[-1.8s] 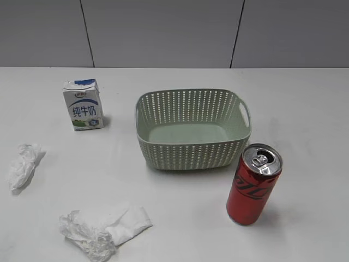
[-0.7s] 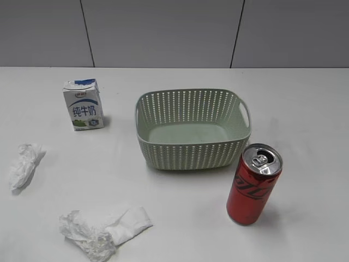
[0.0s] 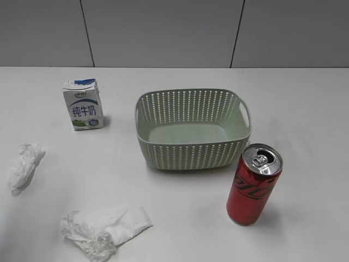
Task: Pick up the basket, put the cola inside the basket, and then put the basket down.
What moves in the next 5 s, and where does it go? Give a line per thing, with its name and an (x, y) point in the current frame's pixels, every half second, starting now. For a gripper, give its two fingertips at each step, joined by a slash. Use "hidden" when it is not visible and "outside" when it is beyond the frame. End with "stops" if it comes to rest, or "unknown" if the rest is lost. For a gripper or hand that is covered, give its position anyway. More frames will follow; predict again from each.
green perforated basket: (193, 129) (193, 129) (193, 129) (193, 130) (194, 131) (190, 121) (176, 107) (144, 128) (126, 154) (122, 160) (117, 162)
robot's left gripper: outside (45, 47)/(78, 47) (111, 89)/(138, 90) (126, 127)/(151, 127) (140, 133)/(146, 133) (141, 135)/(141, 135) (123, 94)/(123, 94) (74, 136)/(74, 136) (58, 168)/(58, 168) (63, 163)/(63, 163) (54, 163)/(54, 163)
robot's right gripper: outside outside outside outside outside outside outside outside outside outside (297, 123)/(318, 116)

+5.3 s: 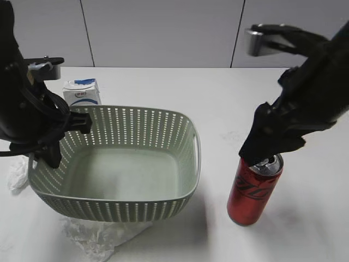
red cola can: (254, 184) (258, 185) (263, 186) (267, 187) stops
robot's left gripper: (53, 162)/(53, 162) (52, 162)/(52, 162) (52, 162)/(52, 162) (50, 164)/(50, 164) (52, 167)/(52, 167) (52, 167)/(52, 167) (53, 168)/(53, 168) (53, 169)/(53, 169) (52, 169)/(52, 169) (52, 170)/(52, 170) (51, 167)/(51, 167)
robot's right gripper: (248, 155)/(269, 143) (238, 168)/(258, 157) (260, 164)/(279, 150) (309, 112)/(339, 94) outside outside outside outside outside outside outside

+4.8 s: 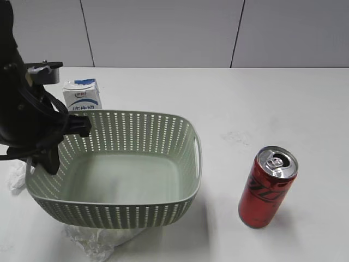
green perforated basket: (115, 169) (118, 161) (119, 160) (119, 160) (119, 160) (119, 160) (121, 160) (128, 159) (136, 155) (136, 156) (135, 158)
red cola can: (267, 187) (267, 187) (267, 187) (269, 186) (271, 186) (275, 176) (257, 76) (200, 79) (176, 135) (174, 137) (173, 139)
robot's left gripper: (51, 169)/(51, 169) (56, 162)/(56, 162) (57, 160)/(57, 160) (57, 160)/(57, 160) (57, 160)/(57, 160) (58, 161)/(58, 161) (59, 161)/(59, 161) (69, 166)/(69, 166) (79, 159)/(79, 159) (79, 159)/(79, 159) (77, 162)/(77, 162)
robot's right gripper: outside outside (275, 150)/(311, 135) (253, 168)/(288, 155) (256, 187)/(288, 175) (269, 181)/(297, 169) (255, 61)/(285, 51) (182, 91)/(210, 79) (168, 141)/(192, 126) (150, 121)/(183, 104) (214, 52)/(245, 35)

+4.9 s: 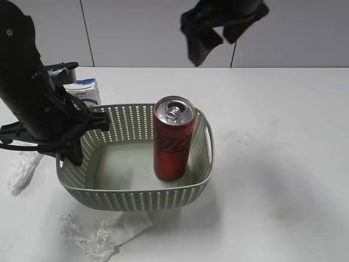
green perforated basket: (135, 157) (132, 165) (131, 165) (132, 165) (138, 158) (159, 138) (177, 130) (180, 147) stops
red cola can: (173, 138) (171, 145) (171, 146) (171, 145) (176, 139) (191, 121) (203, 116) (207, 135) stops
robot's left gripper: (78, 161)/(78, 161) (72, 168)/(72, 168) (72, 168)/(72, 168) (73, 167)/(73, 167) (75, 166)/(75, 166) (94, 148)/(94, 148) (126, 135)/(126, 135) (115, 149)/(147, 146) (97, 131)/(132, 129) outside/(22, 80) outside
robot's right gripper: (195, 59)/(226, 40) (304, 35)/(336, 30) outside outside outside stops

